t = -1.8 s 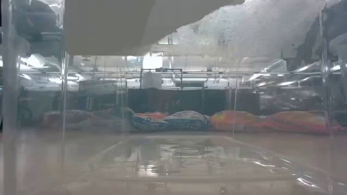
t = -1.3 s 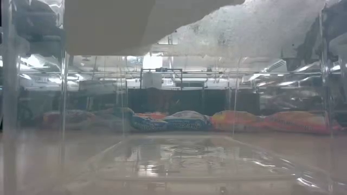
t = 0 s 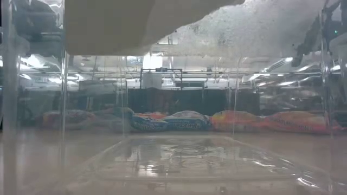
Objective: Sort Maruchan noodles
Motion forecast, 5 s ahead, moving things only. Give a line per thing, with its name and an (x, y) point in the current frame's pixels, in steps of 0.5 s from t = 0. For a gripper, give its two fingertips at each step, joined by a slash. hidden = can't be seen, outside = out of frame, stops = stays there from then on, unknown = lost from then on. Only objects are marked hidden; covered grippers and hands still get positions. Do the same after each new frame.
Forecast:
orange noodle packet: (303, 122) (303, 122) (303, 122) (304, 122) (306, 122) (309, 122) (296, 102) (277, 75) hidden hidden hidden
black robot gripper: (293, 66)/(298, 65) outside (254, 88)/(259, 82) (261, 104)/(278, 103) (268, 117)/(292, 120) (272, 119)/(291, 121) (273, 91)/(285, 92) (268, 50)/(280, 49) outside outside outside

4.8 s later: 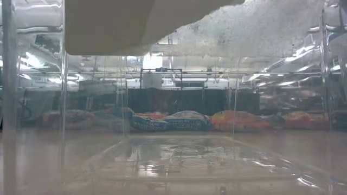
orange noodle packet: (240, 121) (240, 121) (240, 121) (240, 121) (240, 121) (240, 121) (242, 119) (244, 119) (246, 120) (247, 120) (249, 112)
black robot gripper: outside outside outside outside outside (253, 97)/(271, 95) (245, 111)/(267, 112) (243, 117)/(265, 119) (246, 116)/(264, 118) (250, 116)/(263, 117) (250, 101)/(262, 101)

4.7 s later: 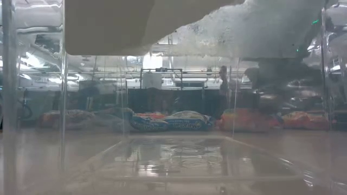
orange noodle packet: (248, 121) (249, 106) (251, 90) (253, 75) hidden hidden hidden hidden hidden hidden hidden
black robot gripper: (251, 115)/(262, 116) (250, 91)/(261, 91) (249, 66)/(260, 66) (248, 41)/(259, 41) outside outside outside outside outside outside outside

